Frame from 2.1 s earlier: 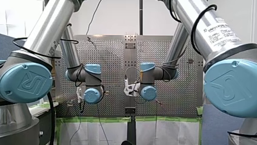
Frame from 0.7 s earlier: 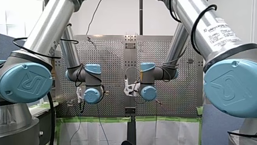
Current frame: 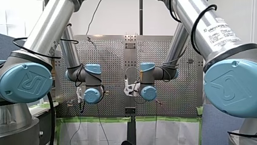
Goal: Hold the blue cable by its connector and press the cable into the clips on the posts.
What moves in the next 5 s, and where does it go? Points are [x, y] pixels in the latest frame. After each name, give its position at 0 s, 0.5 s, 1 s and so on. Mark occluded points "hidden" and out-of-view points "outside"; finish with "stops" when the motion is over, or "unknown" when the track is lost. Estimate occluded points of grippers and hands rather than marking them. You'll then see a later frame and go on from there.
blue cable: [99, 108] [99, 108] [99, 108] [99, 108] [98, 109] [96, 111] [96, 112] [95, 114] [93, 114] [90, 108] [89, 102]
robot's left gripper: [101, 88] [101, 88] [101, 88] [101, 88] [101, 88] [100, 94] [99, 97] [99, 97] [99, 97] [96, 92] [96, 82]
robot's right gripper: [137, 86] [137, 86] [137, 86] [137, 86] [137, 86] [137, 86] [137, 86] [139, 99] [142, 106] [141, 98] [135, 83]

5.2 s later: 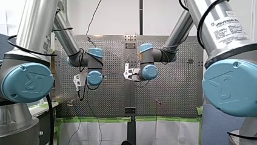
blue cable: [88, 99] [89, 95] [91, 91] [91, 89] [91, 87] [91, 86] [89, 86] [83, 85] [80, 85] stops
robot's left gripper: [96, 78] [96, 65] [95, 51] [91, 39] [87, 36] [85, 38] [82, 37] [79, 39] [78, 38] [80, 39] [80, 40]
robot's right gripper: [135, 78] [133, 63] [129, 48] [127, 49] [121, 42] [118, 41] [114, 43] [114, 40] [114, 40] [116, 40] [119, 44]

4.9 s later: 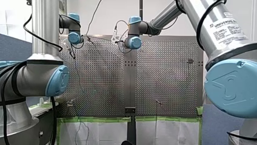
blue cable: [80, 83] [78, 80] [80, 80] [79, 80] [80, 80] [81, 80] [85, 81] [90, 82] [93, 82] [90, 82] [90, 83]
robot's left gripper: [80, 39] [80, 38] [80, 40] [80, 40] [80, 42] [79, 43] [79, 44] [81, 43] [83, 36] [86, 35] [86, 38]

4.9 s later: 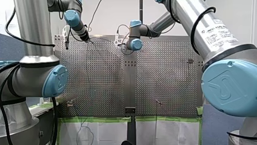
blue cable: [89, 83] [93, 83] [89, 83] [91, 83] [92, 83] [90, 83] [92, 83] [92, 82] [93, 81] stops
robot's left gripper: [86, 38] [85, 38] [83, 38] [81, 38] [81, 34] [84, 34] [86, 34] [86, 34] [86, 35] [87, 35] [84, 37]
robot's right gripper: [121, 45] [121, 45] [121, 46] [121, 46] [121, 46] [121, 46] [121, 46] [121, 44] [117, 35] [112, 32] [107, 29]

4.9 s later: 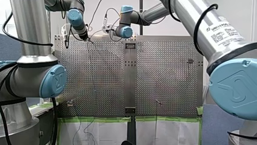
blue cable: [93, 80] [94, 78] [97, 78] [95, 79] [93, 78] [94, 79] [104, 81] [113, 83] [118, 85] [116, 88] [114, 91]
robot's left gripper: [85, 37] [81, 37] [81, 37] [75, 38] [74, 38] [74, 39] [81, 40] [88, 43] stops
robot's right gripper: [108, 30] [109, 20] [107, 20] [102, 21] [98, 15] [102, 14] [112, 17] [122, 22] [120, 32] [118, 43] [119, 43]

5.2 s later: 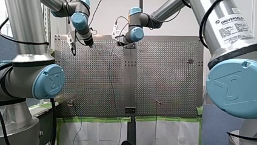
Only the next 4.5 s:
robot's left gripper: [90, 43] [92, 49] [96, 50] [100, 51] [104, 51] [109, 52] [112, 54] [112, 54] [113, 52] [115, 52]

